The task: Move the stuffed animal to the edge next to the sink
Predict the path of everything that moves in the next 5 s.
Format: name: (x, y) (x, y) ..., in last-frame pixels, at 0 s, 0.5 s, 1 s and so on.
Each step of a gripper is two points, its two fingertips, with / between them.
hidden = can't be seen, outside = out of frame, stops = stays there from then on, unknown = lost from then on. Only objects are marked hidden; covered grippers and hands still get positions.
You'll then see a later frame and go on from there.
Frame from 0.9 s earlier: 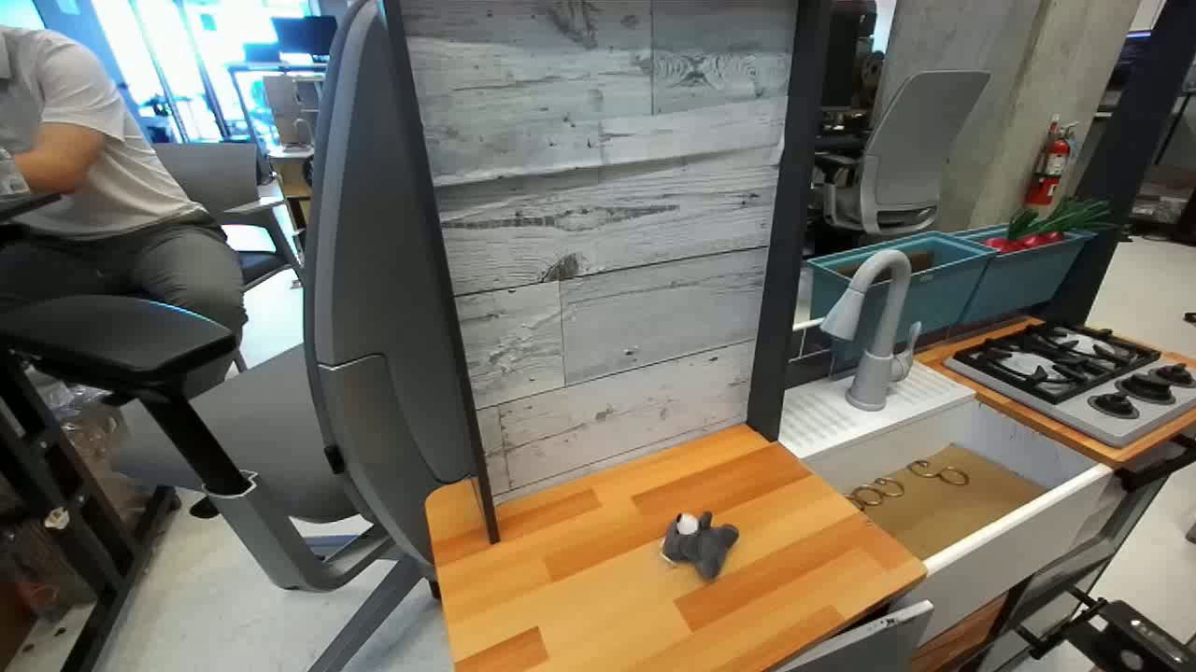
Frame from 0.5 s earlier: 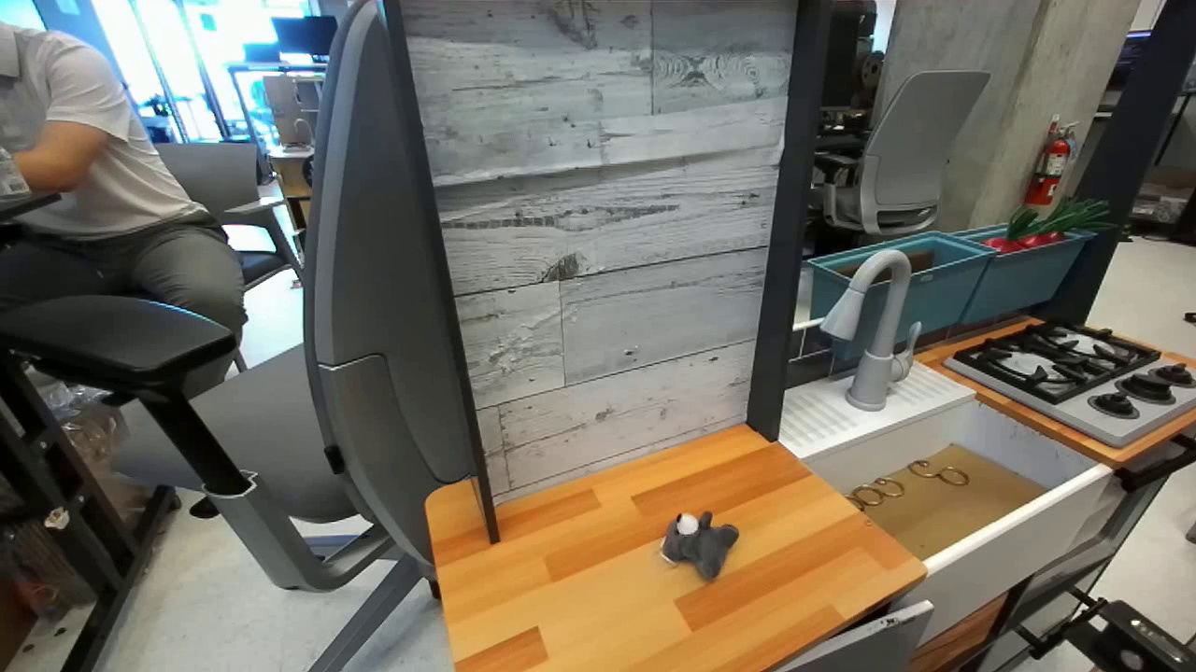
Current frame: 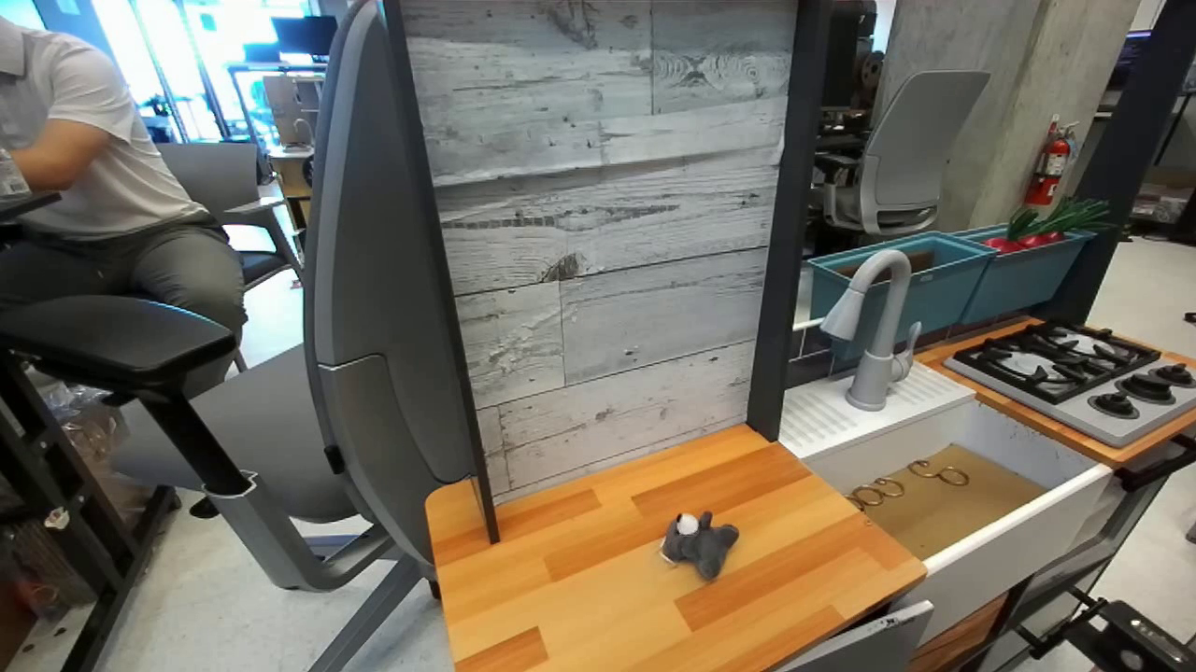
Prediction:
gray stuffed animal: (699, 545) (699, 545) (699, 545) (699, 545) (699, 545) (699, 545) (699, 545) (697, 544) (692, 542) (694, 529) (705, 502)
gripper: outside outside (1003, 264)/(914, 296) (905, 387)/(832, 438) (830, 469)/(768, 530) (789, 512)/(741, 582) (726, 530)/(676, 596) (703, 523)/(662, 573) (698, 524)/(685, 539) (677, 520)/(671, 527) (702, 488)/(693, 493)

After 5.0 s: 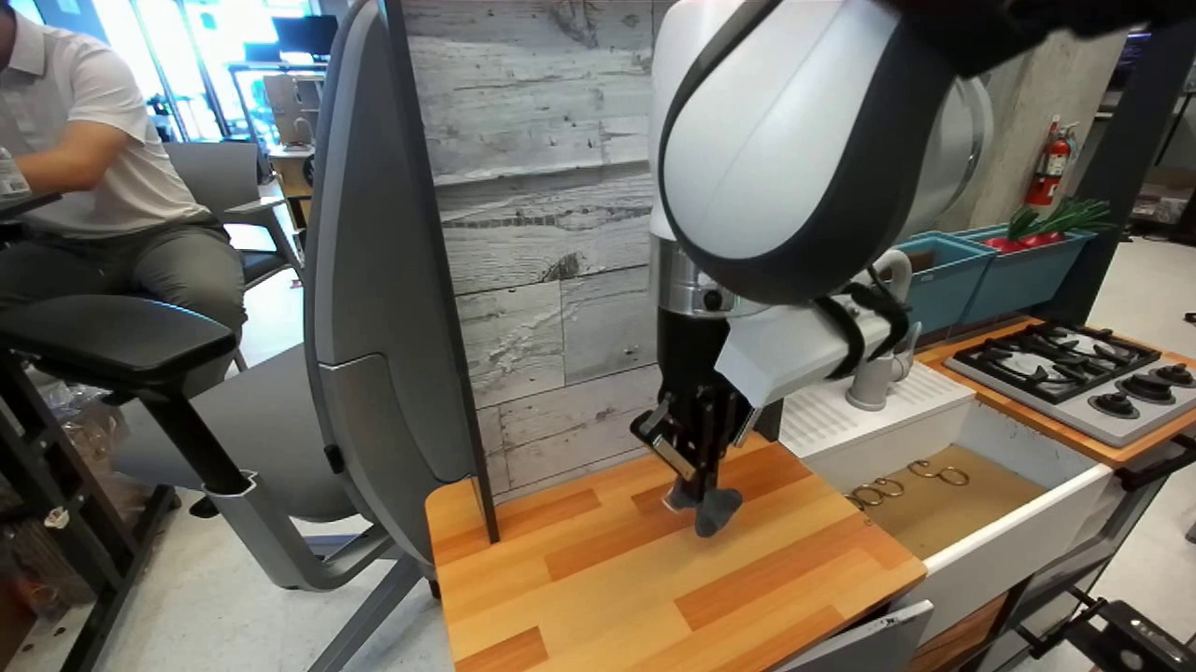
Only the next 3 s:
gray stuffed animal: (705, 502) (777, 468) (830, 467) (827, 484) (824, 502) stops
gripper: (702, 488)/(693, 493) (776, 455)/(767, 457) (829, 455)/(819, 457) (843, 492)/(834, 494) (827, 491)/(813, 495) (831, 494)/(775, 511) (857, 484)/(766, 515)

